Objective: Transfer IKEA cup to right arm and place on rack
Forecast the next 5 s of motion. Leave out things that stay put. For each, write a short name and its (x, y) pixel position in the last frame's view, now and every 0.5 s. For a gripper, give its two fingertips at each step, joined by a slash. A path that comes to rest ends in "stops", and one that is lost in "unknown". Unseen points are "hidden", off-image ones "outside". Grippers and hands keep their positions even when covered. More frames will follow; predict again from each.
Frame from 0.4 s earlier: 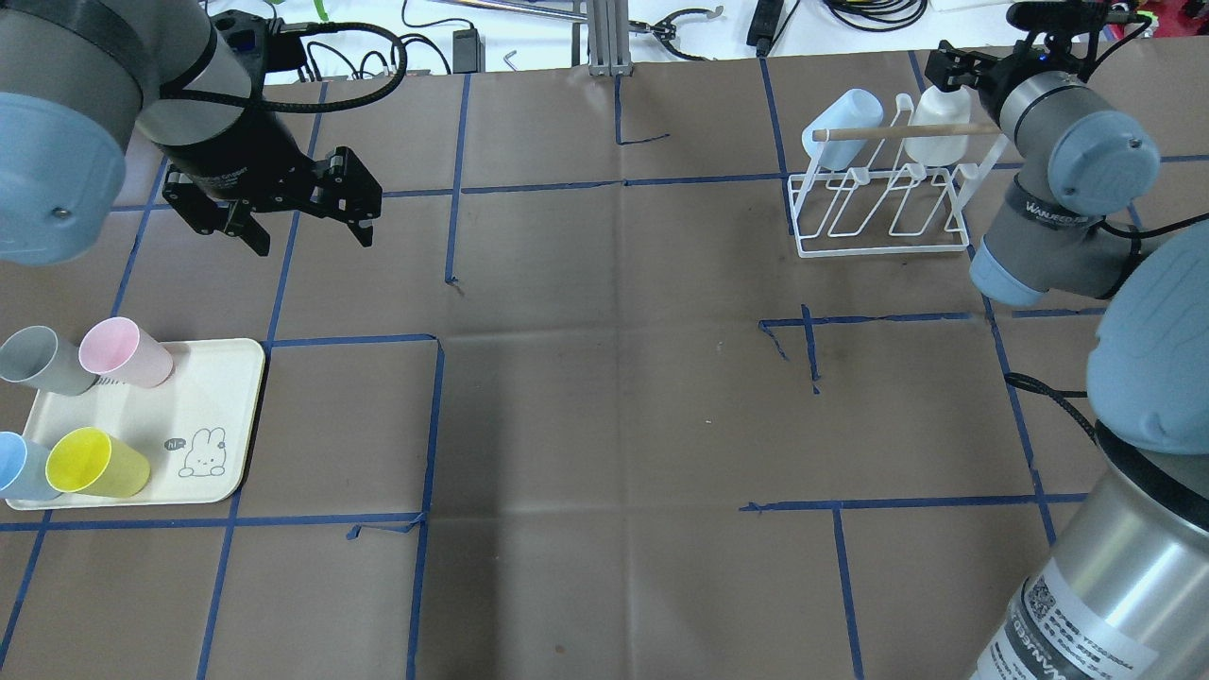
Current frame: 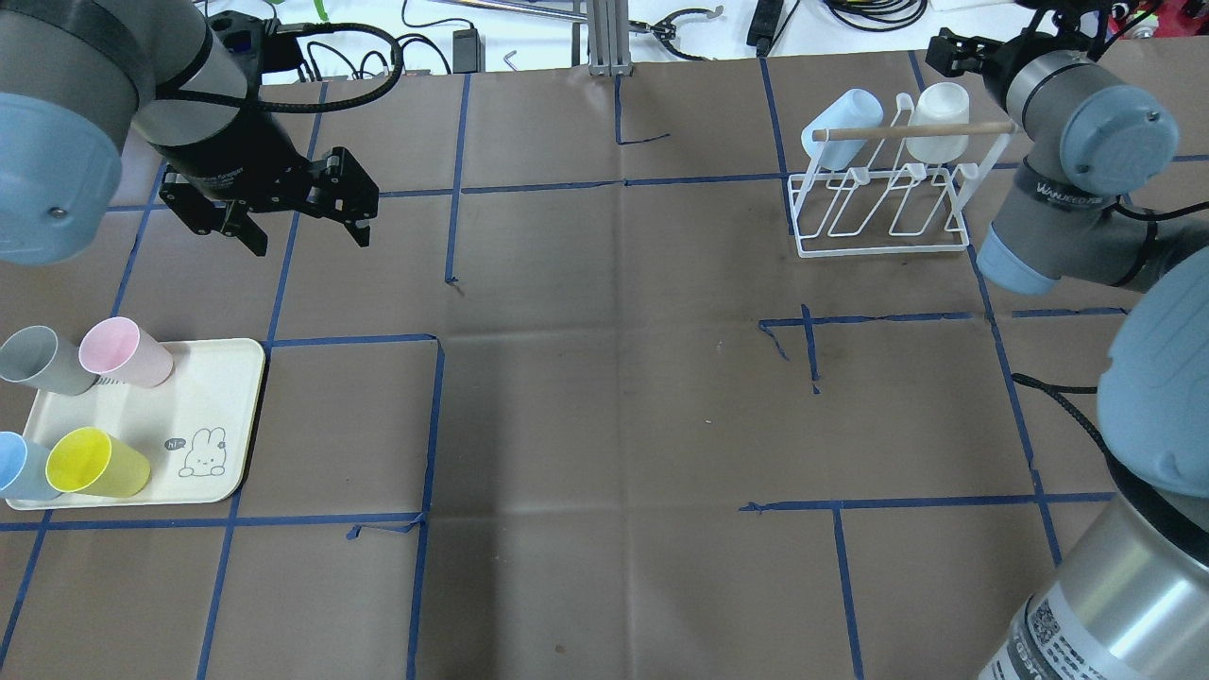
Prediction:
robot's right gripper: (945, 37)/(1019, 39) (924, 31)/(1000, 34) (887, 41)/(972, 42) (867, 112)/(965, 117) (848, 188)/(962, 189) (836, 203)/(946, 202) (824, 207)/(929, 205) stops

